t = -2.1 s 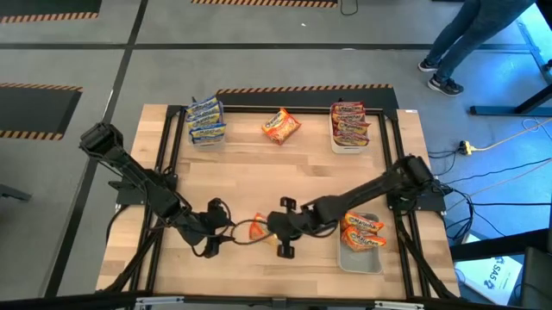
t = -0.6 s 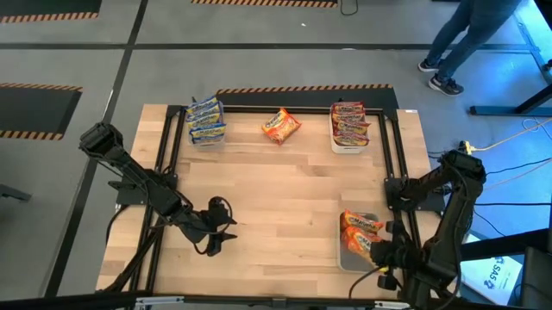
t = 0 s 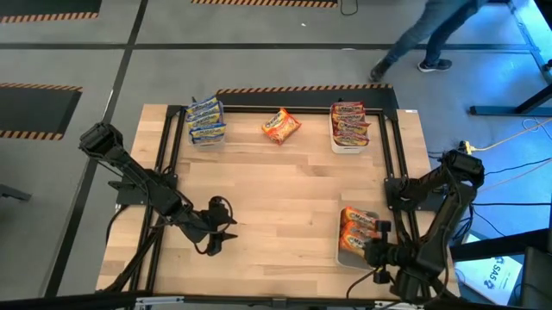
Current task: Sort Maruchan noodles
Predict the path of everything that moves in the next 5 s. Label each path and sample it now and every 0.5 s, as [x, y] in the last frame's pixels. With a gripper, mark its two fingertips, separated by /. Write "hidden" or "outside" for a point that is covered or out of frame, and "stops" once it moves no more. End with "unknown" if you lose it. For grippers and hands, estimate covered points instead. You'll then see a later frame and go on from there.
orange Maruchan noodle packet: [281, 127] [281, 127] [281, 127] [281, 127] [281, 127] [281, 127] [281, 127] [281, 127] [279, 131] [275, 157] [268, 189]
robot's left gripper: [237, 224]/[238, 236] [237, 224]/[238, 236] [237, 224]/[238, 236] [243, 213]/[243, 225] [244, 190]/[245, 203] [242, 178]/[244, 190] [242, 166]/[245, 178] [242, 164]/[245, 176] [242, 164]/[245, 176] [242, 164]/[245, 176] [243, 172]/[246, 182]
robot's right gripper: [361, 245]/[361, 244] [362, 250]/[362, 246] [357, 253]/[360, 240] [304, 208]/[308, 197] [281, 170]/[286, 161] [278, 149]/[284, 142] [273, 130]/[279, 124] [279, 124]/[280, 124] [280, 133]/[280, 132] [284, 156]/[284, 155] [272, 187]/[273, 186]

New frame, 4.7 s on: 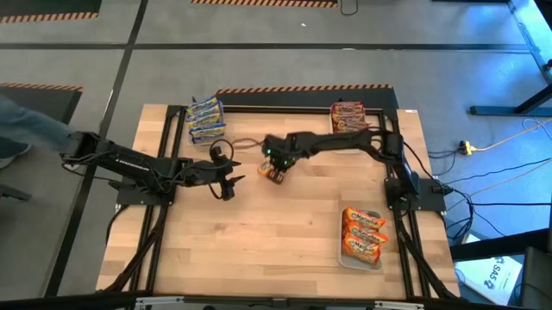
orange Maruchan noodle packet: [273, 168] [264, 203] [267, 203] [271, 203] [272, 204] [271, 205] [272, 207] [272, 211] [269, 218] stops
robot's left gripper: [242, 165]/[245, 176] [243, 179]/[246, 190] [242, 188]/[248, 197] [250, 193]/[257, 199] [260, 199]/[267, 204] [267, 205]/[273, 210] [270, 206]/[273, 209] [271, 209]/[271, 213] [267, 215]/[267, 221] stops
robot's right gripper: [280, 169]/[280, 168] [268, 201]/[268, 200] [283, 200]/[283, 199] [295, 201]/[296, 200] [285, 210]/[285, 209] [281, 211]/[281, 210] [280, 211]/[280, 210] [288, 217]/[288, 216] [281, 216]/[281, 215] [279, 222]/[281, 207] [271, 224]/[274, 207]

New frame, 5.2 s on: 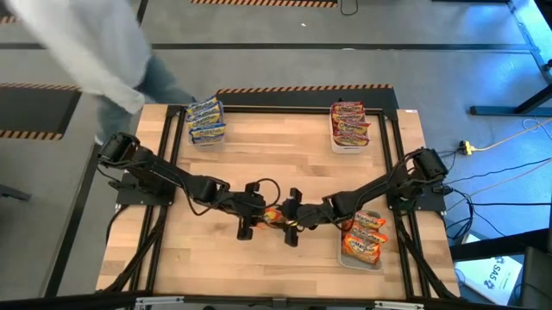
orange Maruchan noodle packet: [272, 217] [271, 215] [273, 214] [270, 206] [262, 204] [256, 202] [255, 201] [255, 205] [254, 208] [254, 214] [254, 215]
robot's left gripper: [268, 214]/[267, 221] [269, 210]/[268, 222] [245, 200]/[244, 213] [242, 202]/[242, 213] [248, 198]/[247, 214] [257, 197]/[256, 214] [258, 202]/[257, 209] [253, 201]/[253, 209] [247, 208]/[247, 215] [254, 212]/[254, 219] [257, 212]/[256, 219]
robot's right gripper: [270, 222]/[272, 211] [271, 220]/[272, 215] [280, 218]/[281, 213] [278, 212]/[279, 207] [270, 210]/[271, 204] [262, 209]/[263, 203] [262, 208]/[263, 200] [267, 213]/[270, 195] [272, 213]/[275, 195] [259, 216]/[261, 197] [258, 223]/[260, 205]

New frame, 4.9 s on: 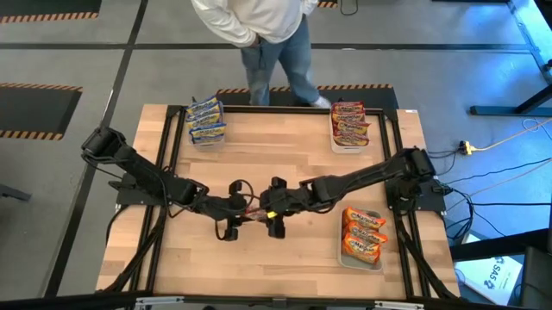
orange Maruchan noodle packet: [254, 214] [253, 215] [268, 224] [306, 245] [343, 250] [359, 255] [361, 255] [362, 257] [364, 261] stops
robot's left gripper: [256, 212]/[256, 219] [257, 210]/[256, 218] [251, 212]/[249, 224] [249, 213]/[247, 225] [249, 213]/[248, 224] [250, 210]/[250, 222] [250, 209]/[250, 221] [251, 208]/[251, 220] [248, 203]/[247, 215] [232, 178]/[232, 187] [227, 167]/[227, 168]
robot's right gripper: [258, 221]/[260, 203] [260, 219]/[260, 213] [272, 227]/[272, 221] [309, 249]/[310, 243] [346, 261]/[347, 255] [368, 264]/[369, 258] [357, 261]/[358, 256] [358, 263]/[360, 253] [353, 254]/[357, 239] [319, 203]/[320, 194] [309, 171]/[309, 170]

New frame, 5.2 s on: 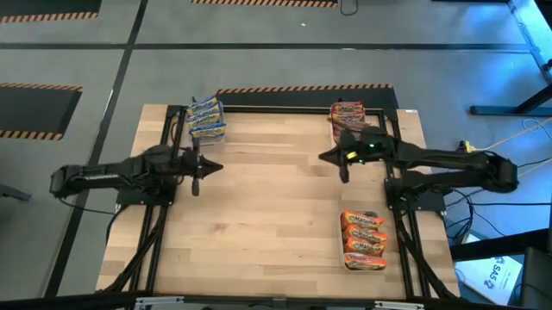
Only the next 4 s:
robot's right gripper: [317, 159]/[317, 159] [339, 148]/[339, 148] [347, 152]/[347, 152] [345, 157]/[345, 157] [345, 159]/[345, 159] [345, 159]/[345, 159] [345, 167]/[345, 167] stops

